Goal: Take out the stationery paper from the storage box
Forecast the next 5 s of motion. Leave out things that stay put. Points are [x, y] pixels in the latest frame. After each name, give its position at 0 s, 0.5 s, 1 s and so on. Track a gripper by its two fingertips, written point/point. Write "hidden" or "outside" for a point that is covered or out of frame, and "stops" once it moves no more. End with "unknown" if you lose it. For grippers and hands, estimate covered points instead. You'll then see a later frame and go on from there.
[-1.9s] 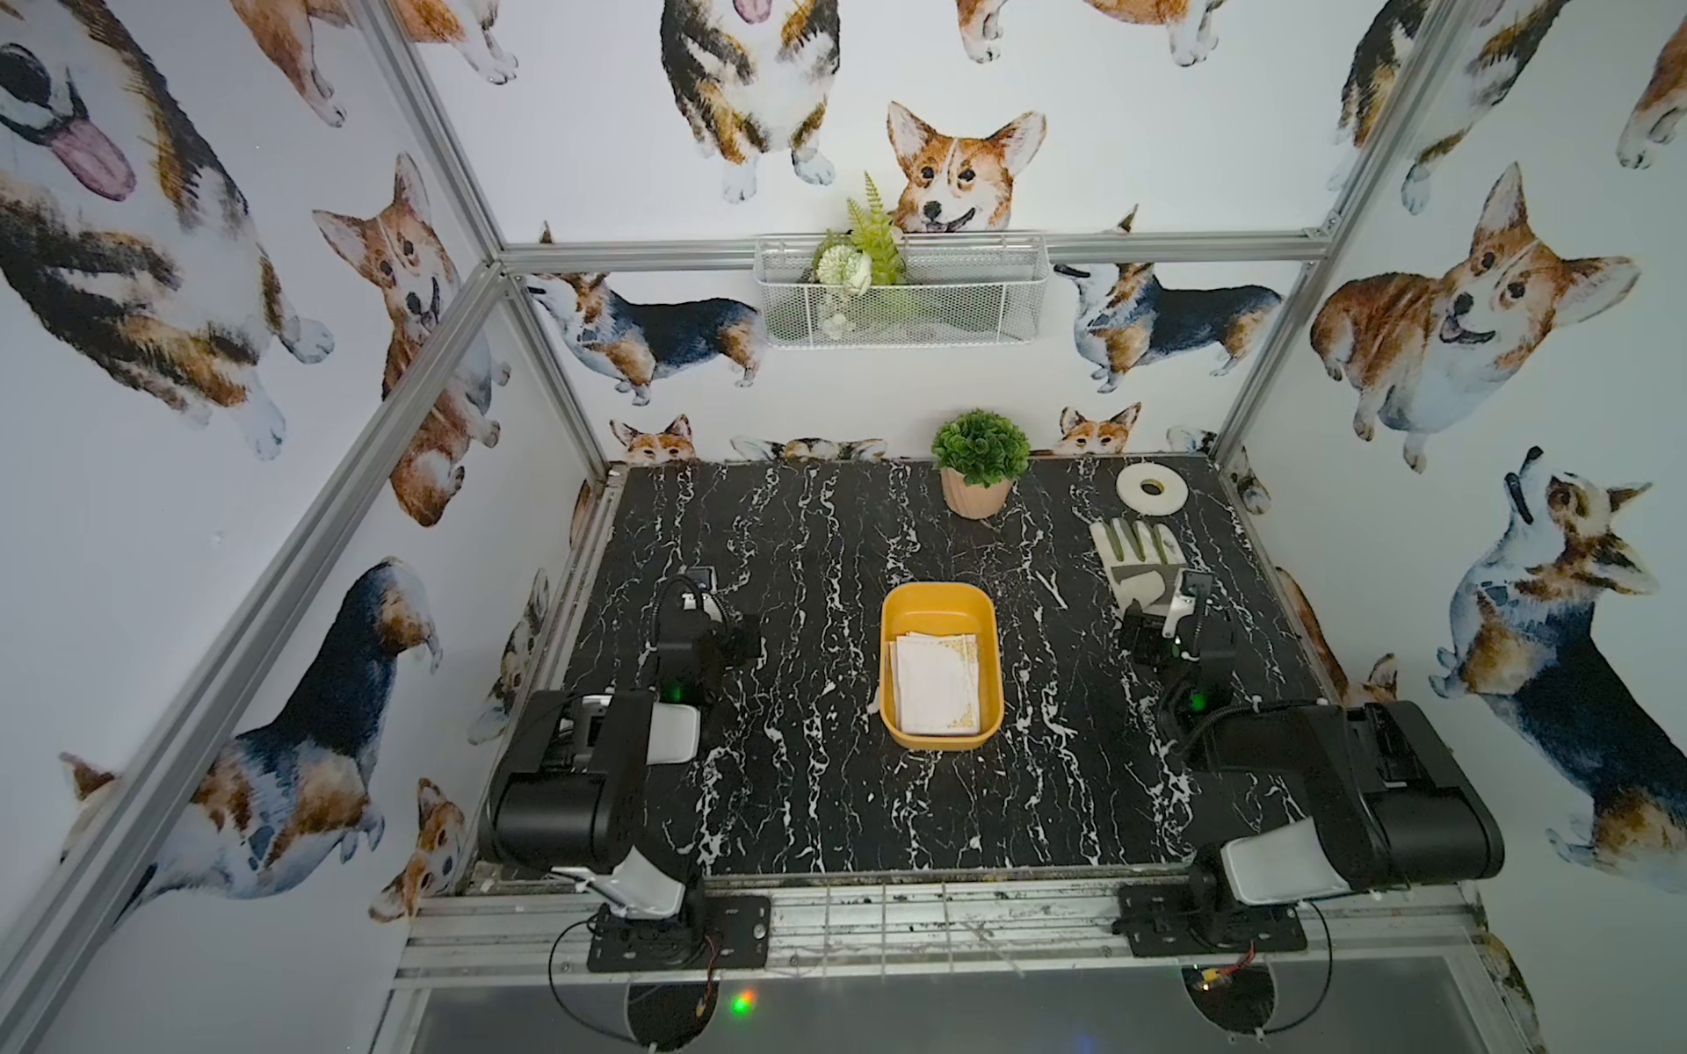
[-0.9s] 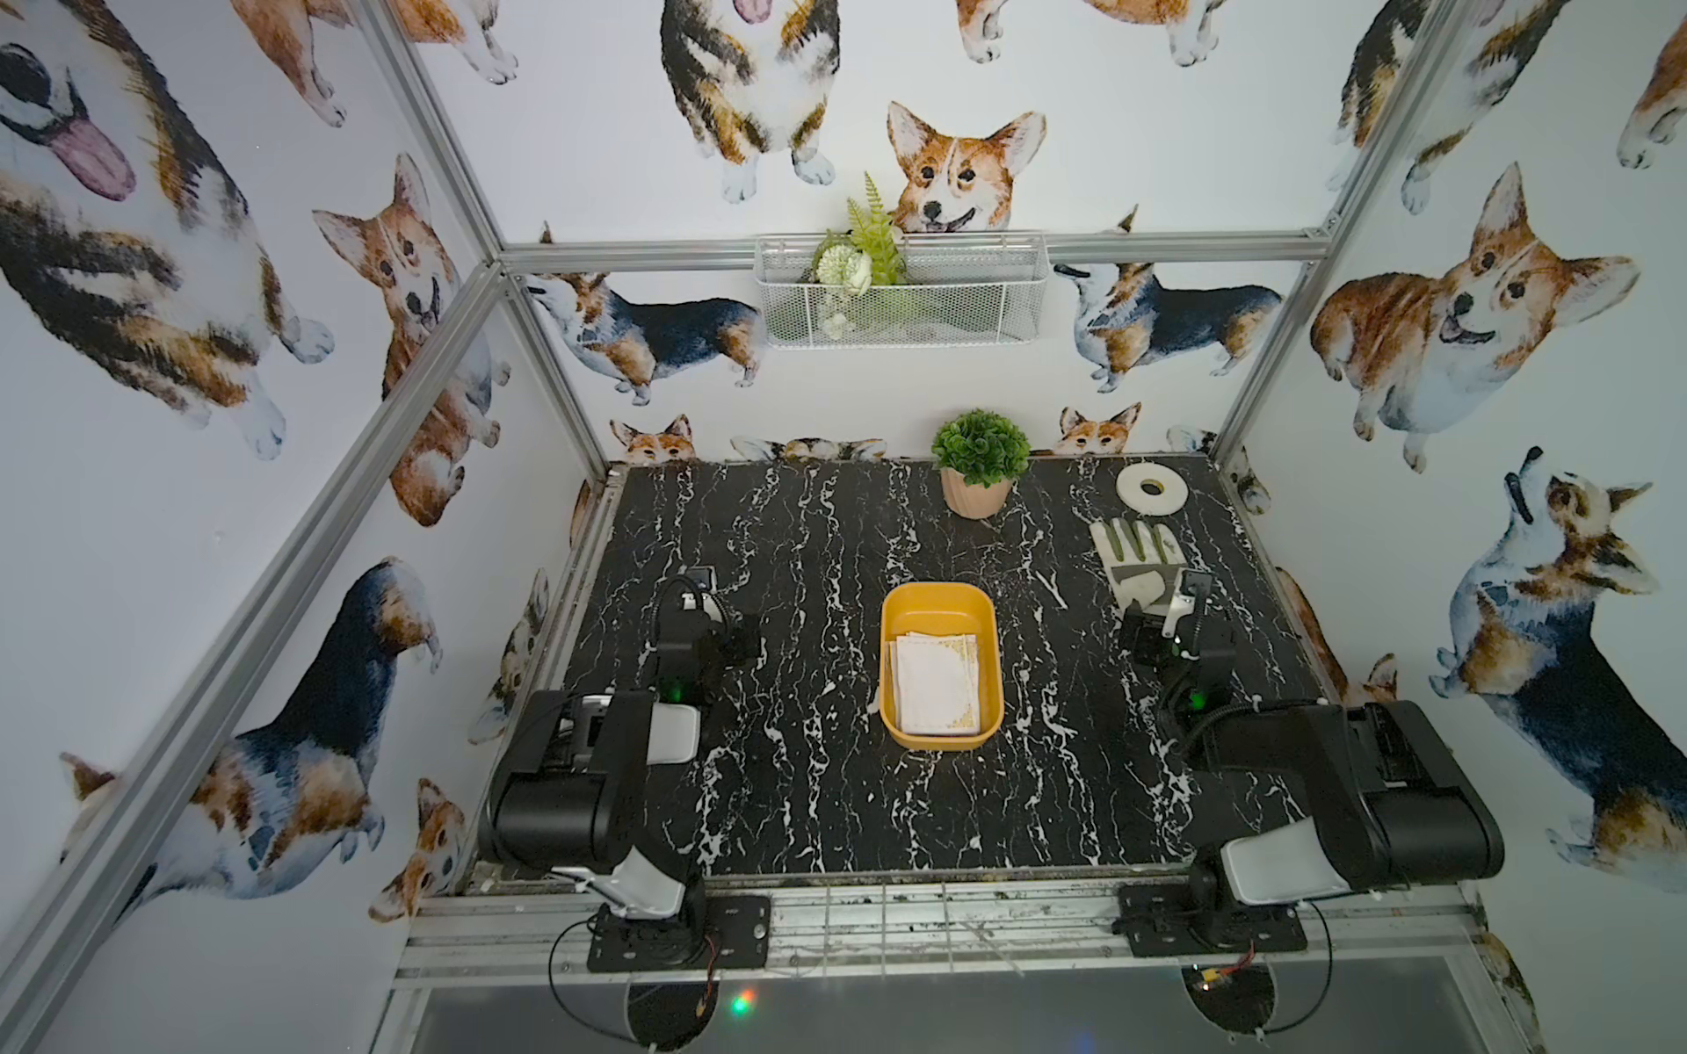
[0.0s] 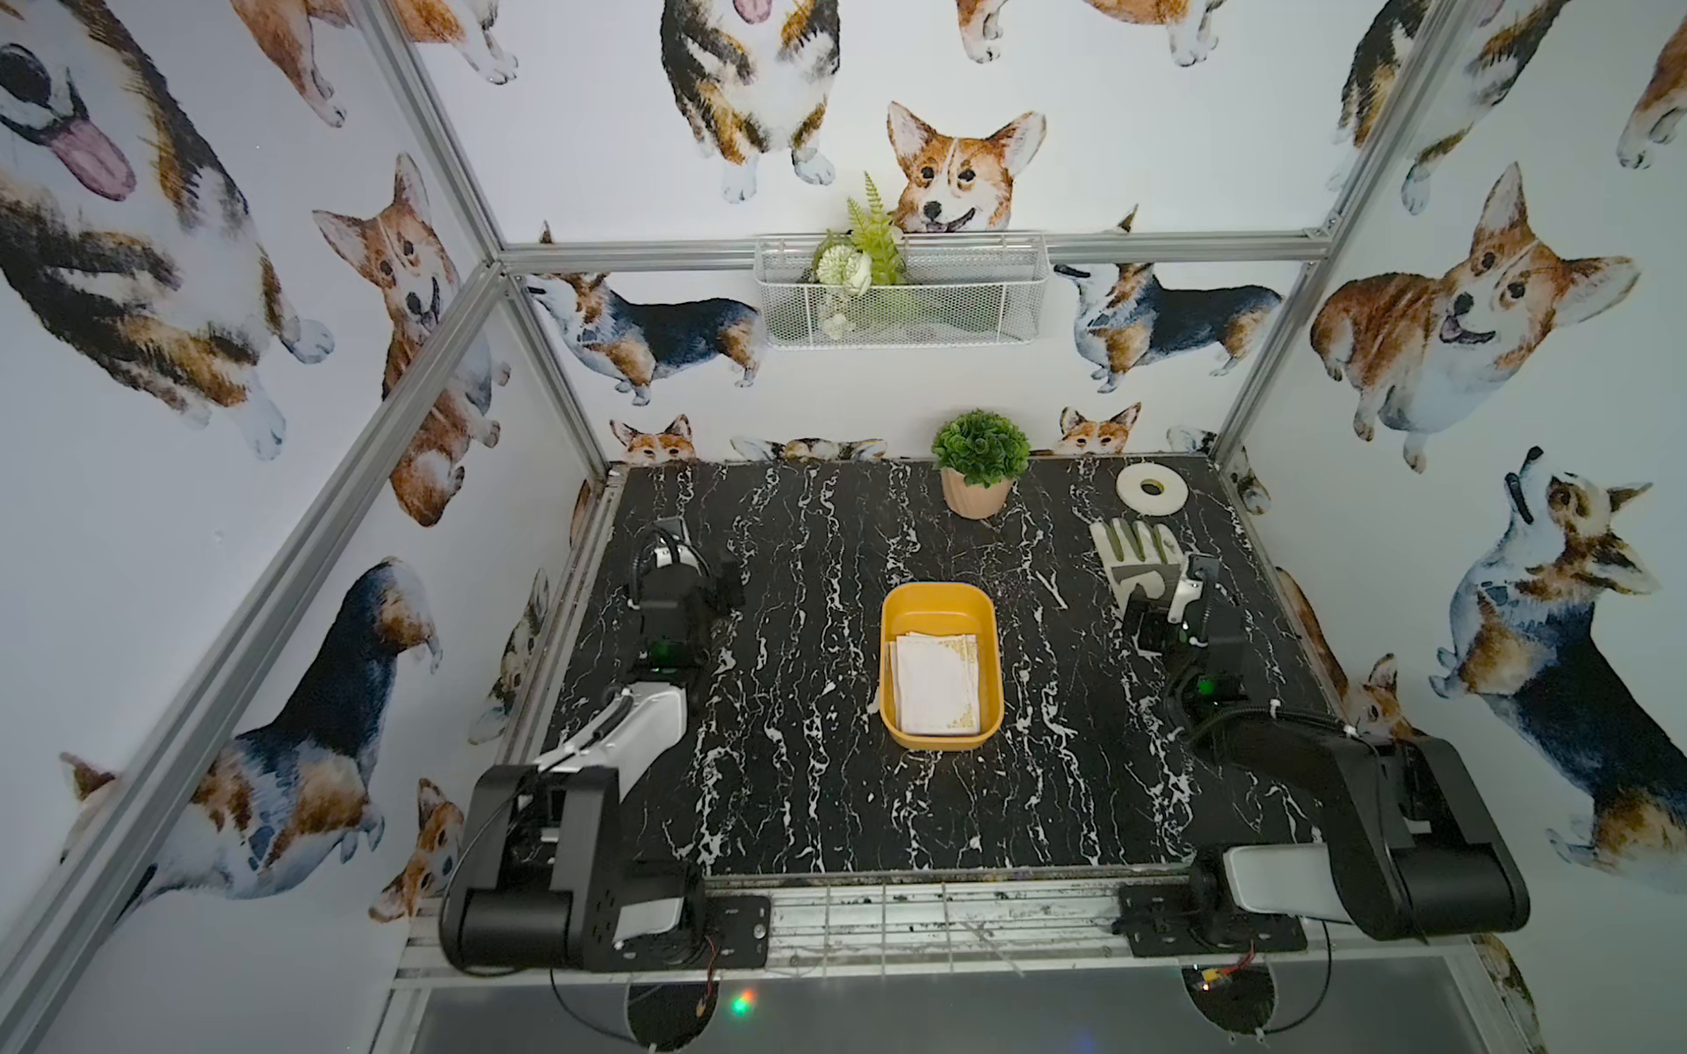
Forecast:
yellow storage box: [941, 664] [941, 664] [941, 664] [941, 664] [944, 664] [948, 664] [952, 664] [978, 634] [988, 622] stops
white stationery sheet: [936, 682] [936, 682] [936, 682] [936, 682] [940, 682] [946, 682] [952, 682] [974, 652] [983, 640] stops
robot's left gripper: [650, 566]/[718, 554] [572, 529]/[647, 498] [613, 507]/[673, 493] [763, 570]/[816, 570] [785, 611]/[836, 609] [789, 620]/[840, 617] [788, 624]/[840, 621] [787, 628]/[839, 626] [785, 630]/[838, 628] stops
robot's right gripper: [1143, 586]/[1212, 597] [1218, 513]/[1288, 538] [1190, 507]/[1252, 523] [1063, 597]/[1117, 601] [1001, 651]/[1044, 649] [987, 660]/[1009, 658] [996, 645]/[998, 645] [1040, 608]/[1043, 608] [1026, 603]/[1056, 604] [998, 590]/[1031, 586] [988, 616]/[1016, 611]

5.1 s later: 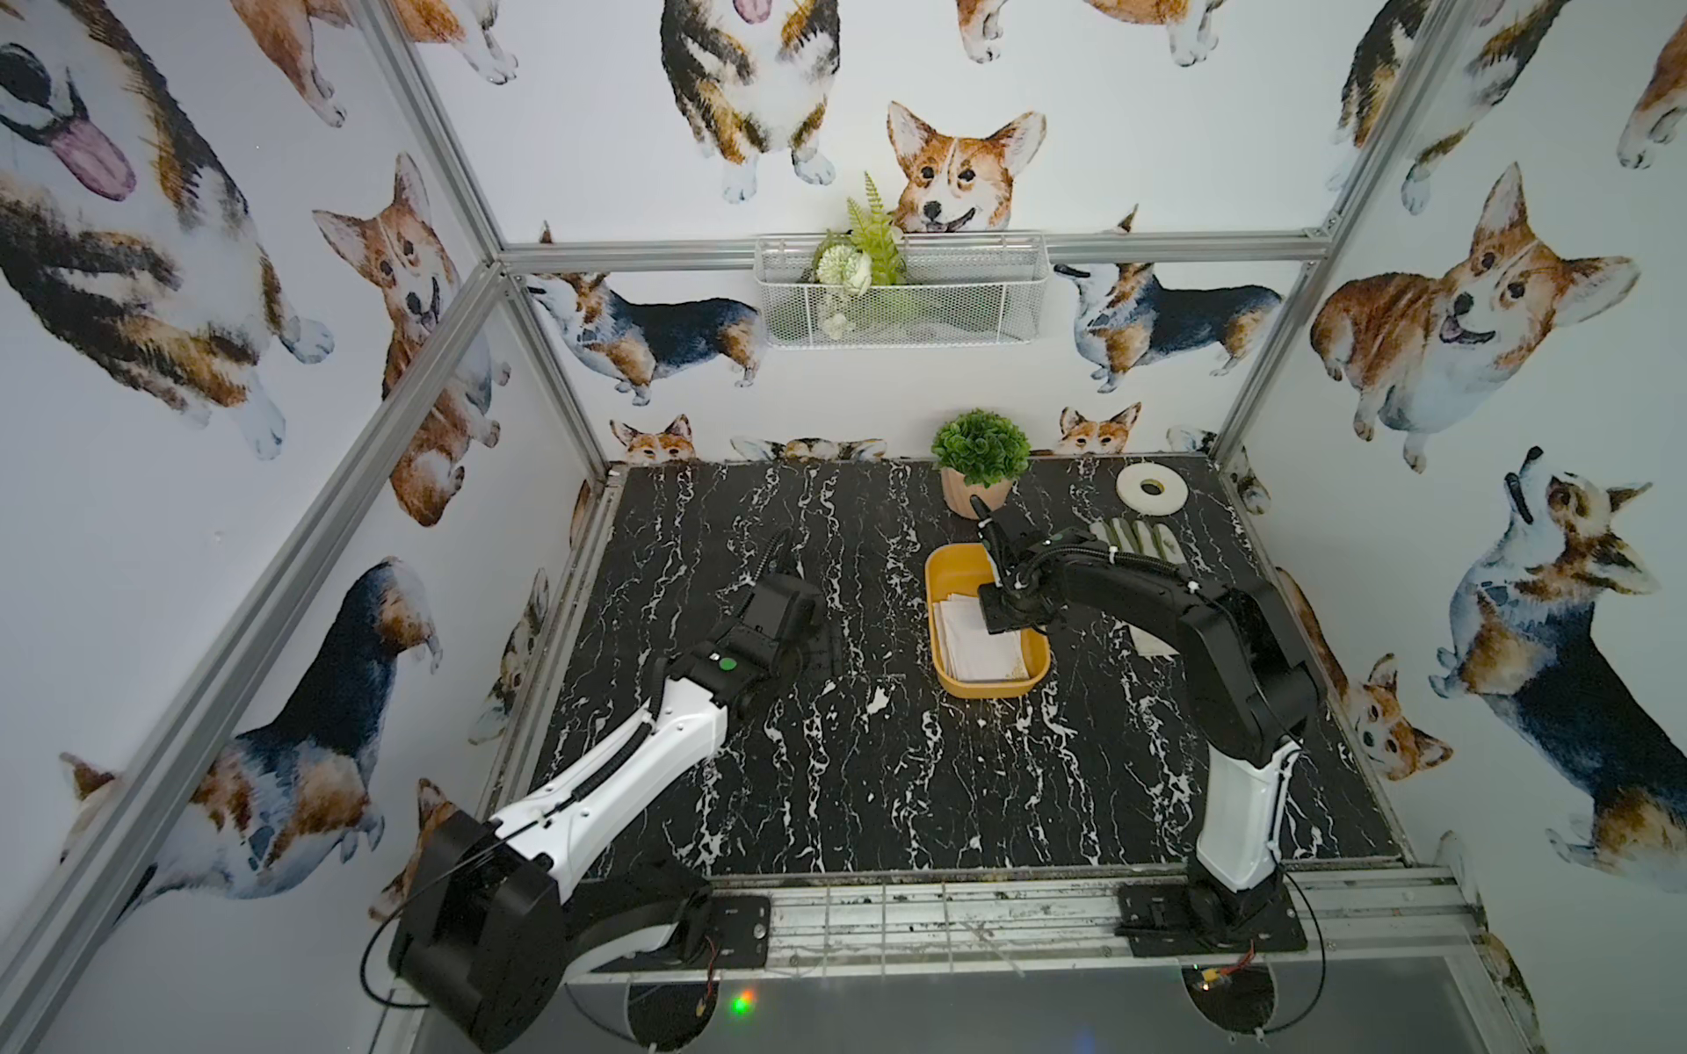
white stationery sheet: [983, 640] [991, 640] [983, 635] [988, 593] [984, 615] [981, 633] stops
robot's left gripper: [778, 640]/[830, 637] [777, 640]/[829, 638] [775, 639]/[828, 636] [804, 624]/[847, 615] [813, 618]/[854, 611] [808, 622]/[850, 614] stops
robot's right gripper: [989, 619]/[1017, 614] [994, 625]/[1013, 622] [1003, 606]/[1004, 606] [1014, 565]/[1015, 564] [1004, 608]/[1005, 609] [992, 609]/[1002, 610] [996, 602]/[1018, 603] [983, 599]/[1005, 598] [979, 595]/[1000, 592] [984, 599]/[1006, 596] [991, 605]/[1014, 601]

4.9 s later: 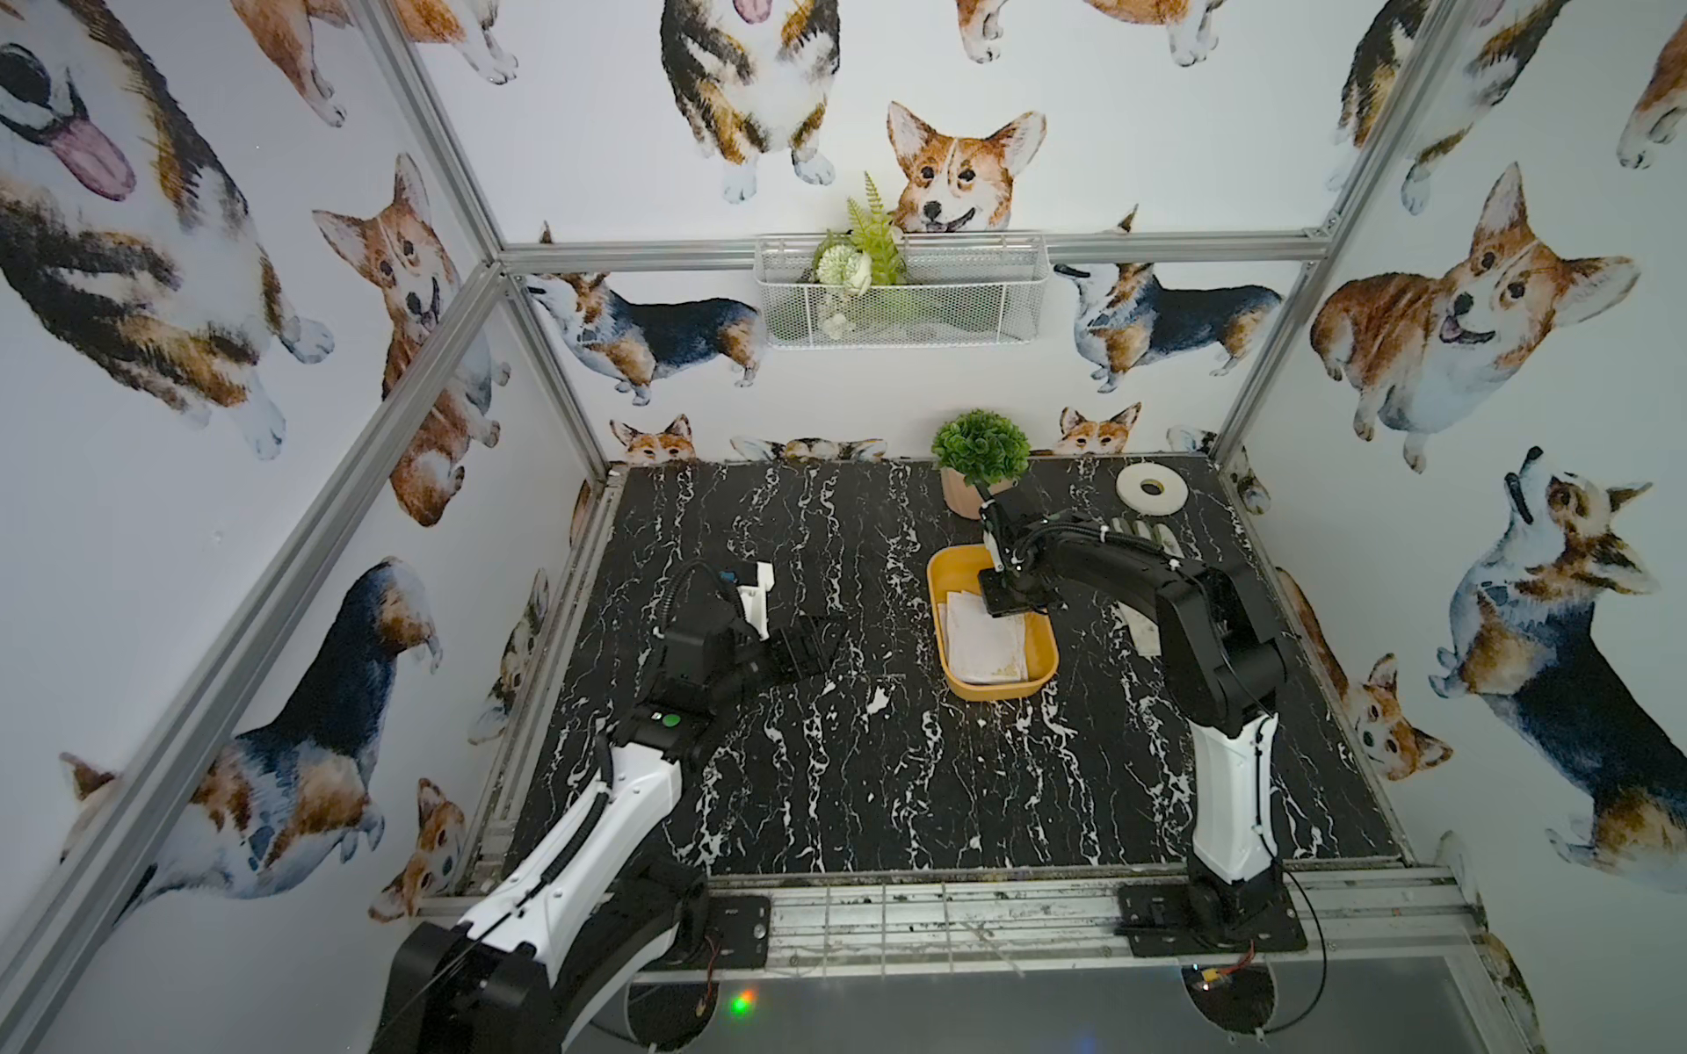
white stationery sheet: [986, 638] [988, 638] [988, 638] [991, 638] [1000, 617] [995, 596] [986, 577] [982, 582] [968, 600] [948, 621] [946, 619]
robot's left gripper: [800, 631]/[843, 622] [799, 634]/[843, 624] [797, 633]/[841, 624] [795, 635]/[839, 625] [802, 621]/[844, 611] [861, 597]/[888, 586] [931, 586]/[953, 581] [975, 576]/[975, 576] [951, 595]/[951, 595] [937, 614]/[937, 614] [935, 611]/[935, 611]
robot's right gripper: [990, 606]/[1011, 602] [991, 611]/[1016, 605] [992, 617]/[1013, 611] [1000, 614]/[1001, 613] [1004, 563]/[1005, 563] [1013, 520]/[1013, 520] [1000, 518]/[1001, 518] [998, 526]/[999, 526] [1042, 513]/[1079, 525] [996, 531]/[1002, 535] [975, 579]/[990, 584]

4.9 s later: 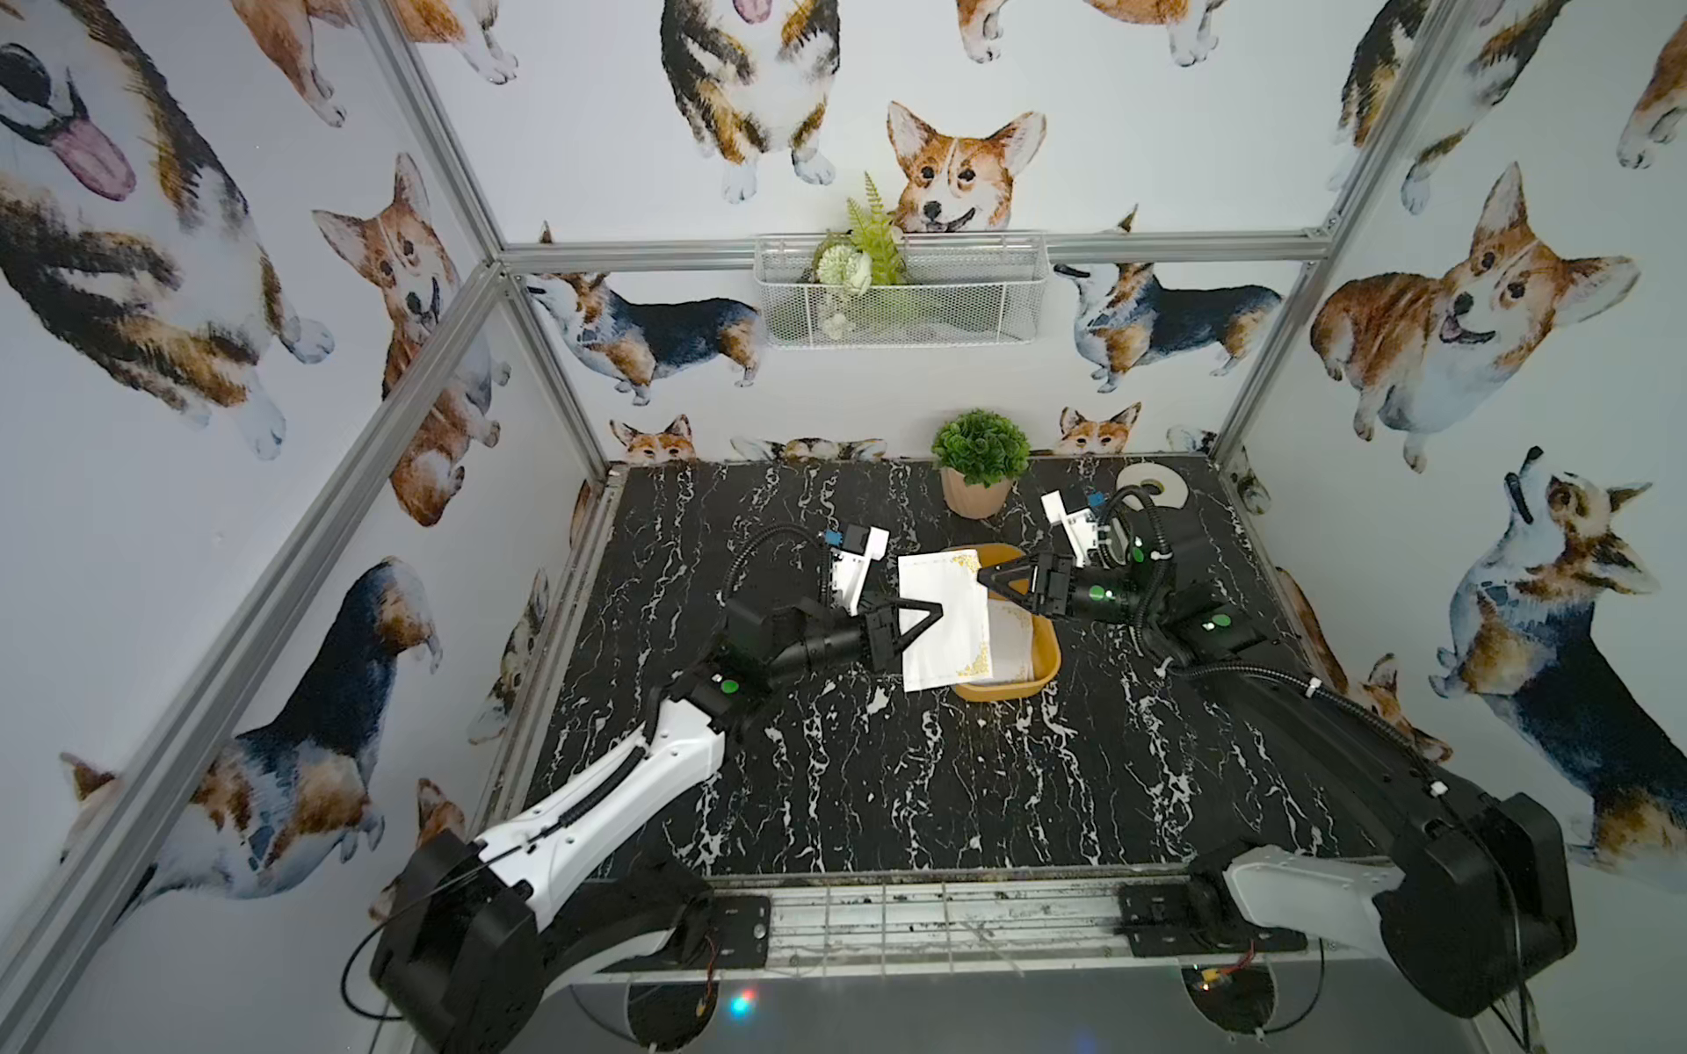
white stationery sheet: [946, 619] [944, 620] [946, 624] [939, 624] [928, 624] [828, 598] [826, 615] [832, 629] stops
robot's left gripper: [935, 612]/[935, 612] [934, 612]/[935, 613] [933, 617]/[934, 617] [929, 616]/[929, 616] [917, 616]/[918, 616] [821, 591]/[822, 591] [817, 608]/[817, 608] [797, 622]/[829, 611] [752, 590]/[797, 579] [738, 595]/[786, 584] [732, 597]/[781, 587]
robot's right gripper: [980, 574]/[996, 579] [963, 573]/[969, 576] [964, 563]/[964, 563] [969, 563]/[969, 563] [972, 567]/[973, 567] [980, 575]/[1009, 579] [999, 618]/[1038, 620] [1000, 623]/[1035, 623] [1002, 619]/[1032, 617] [1003, 630]/[1028, 627] [1019, 626]/[1021, 626]

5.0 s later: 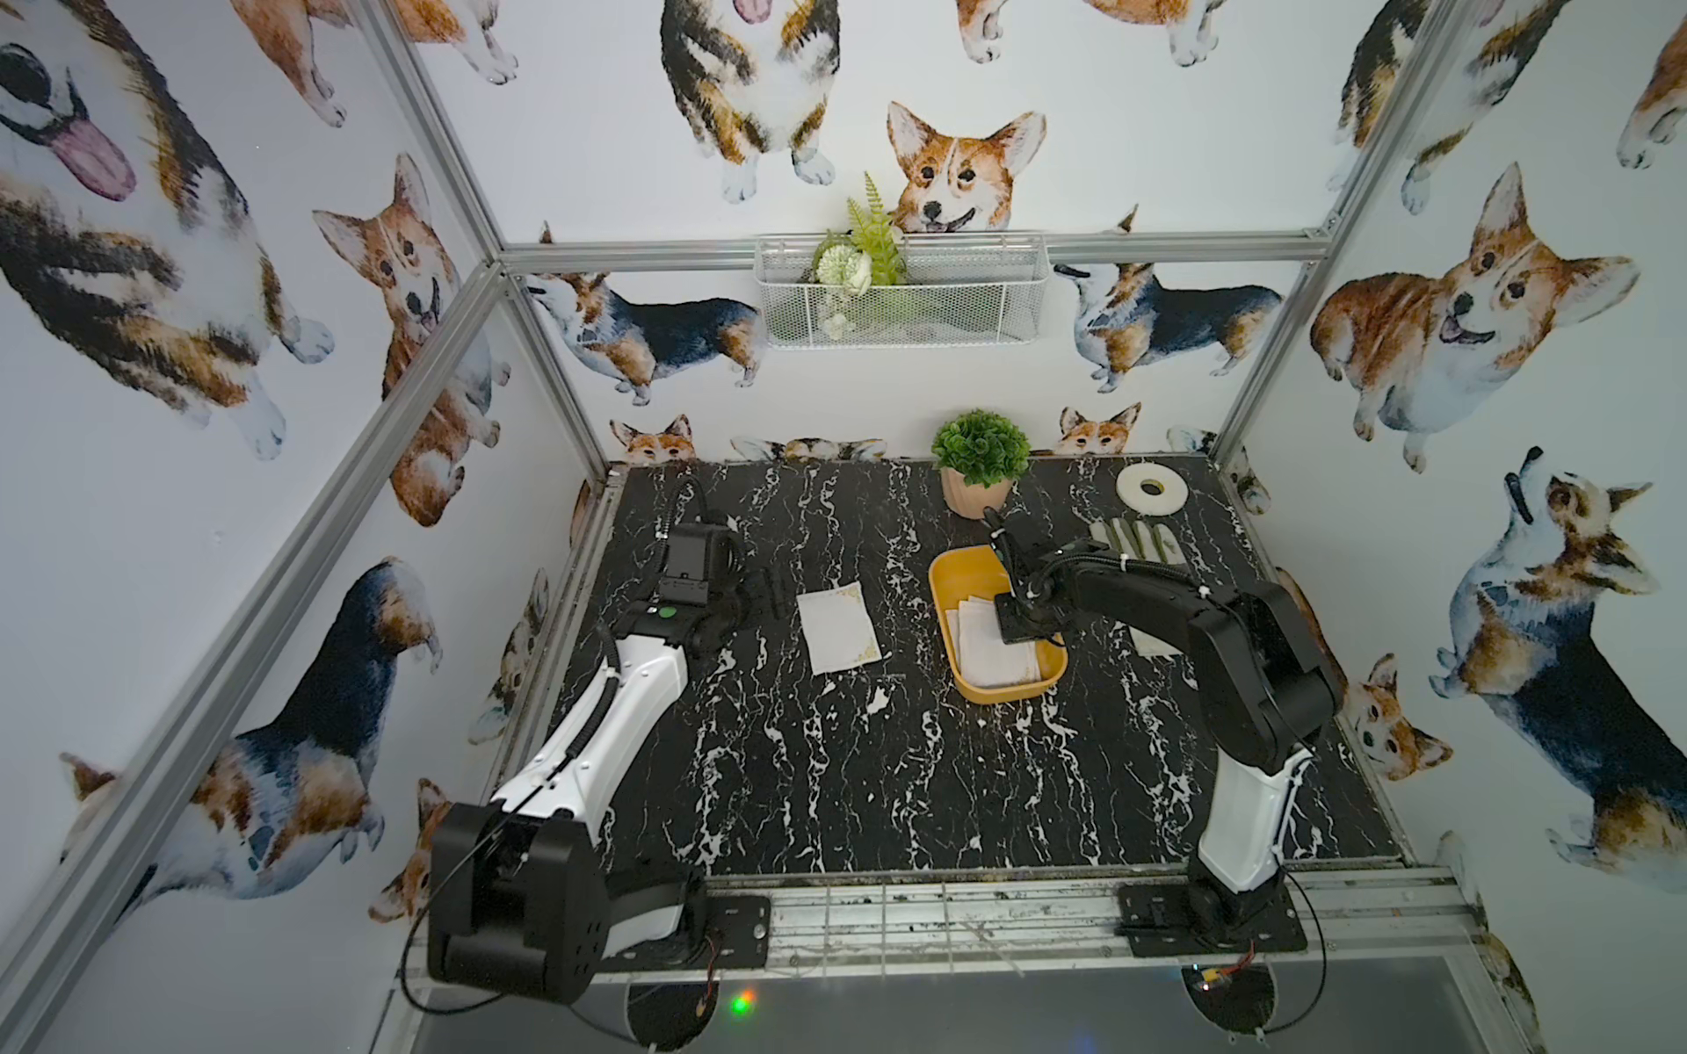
white stationery sheet: [996, 640] [991, 598] [964, 602] [945, 603] [936, 603] [935, 605] [935, 609] [933, 613] [920, 610] [891, 610] [826, 626]
robot's left gripper: [732, 597]/[781, 587] [788, 602]/[832, 595] [860, 592]/[889, 600] [907, 598]/[929, 608] [918, 603]/[918, 603] [917, 603]/[917, 603] [917, 605]/[917, 605] [918, 611]/[918, 611] [910, 611]/[910, 611] [870, 598]/[871, 598] [810, 625]/[810, 624]
robot's right gripper: [1019, 626]/[1021, 626] [1021, 573]/[1022, 572] [1001, 578]/[1001, 578] [980, 577]/[982, 577] [973, 579]/[988, 579] [950, 575]/[960, 574] [941, 561]/[942, 561] [956, 571]/[957, 571] [965, 570]/[966, 569] [963, 579]/[978, 574] [971, 584]/[1003, 582]

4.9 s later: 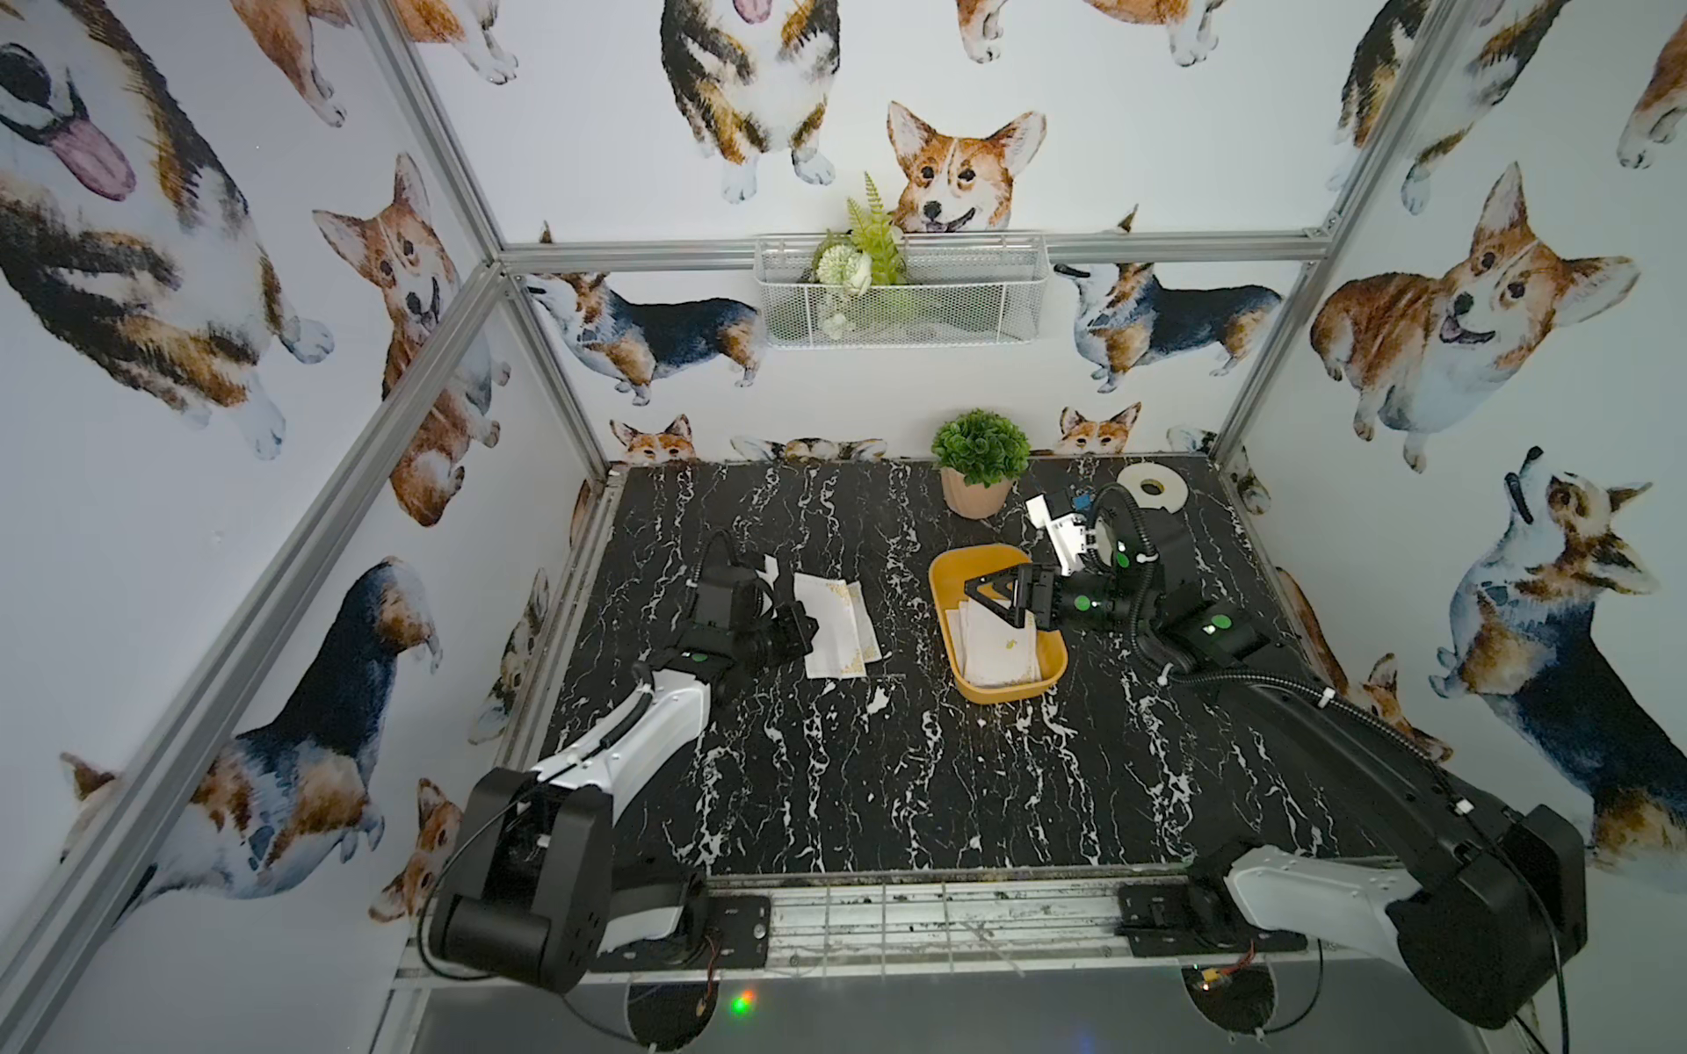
white stationery sheet: [999, 640] [999, 640] [999, 640] [999, 640] [999, 640] [999, 640] [1000, 636] [1007, 614] [999, 583] [973, 567] [953, 564]
robot's left gripper: [812, 624]/[812, 624] [799, 632]/[801, 631] [736, 636]/[781, 619] [698, 645]/[750, 622] [696, 648]/[748, 625] [695, 649]/[747, 625] [694, 652]/[746, 627] [723, 639]/[774, 618] [825, 600]/[857, 596] [884, 592]/[908, 593] [934, 589]/[950, 592]
robot's right gripper: [968, 584]/[994, 581] [997, 621]/[1039, 618] [995, 644]/[1040, 636] [989, 650]/[1034, 645] [995, 643]/[1041, 638] [1004, 645]/[1035, 642] [1020, 638]/[1022, 637] [1025, 604]/[1026, 604] [1028, 570]/[1029, 570] [1000, 561]/[1002, 561] [984, 559]/[986, 559]

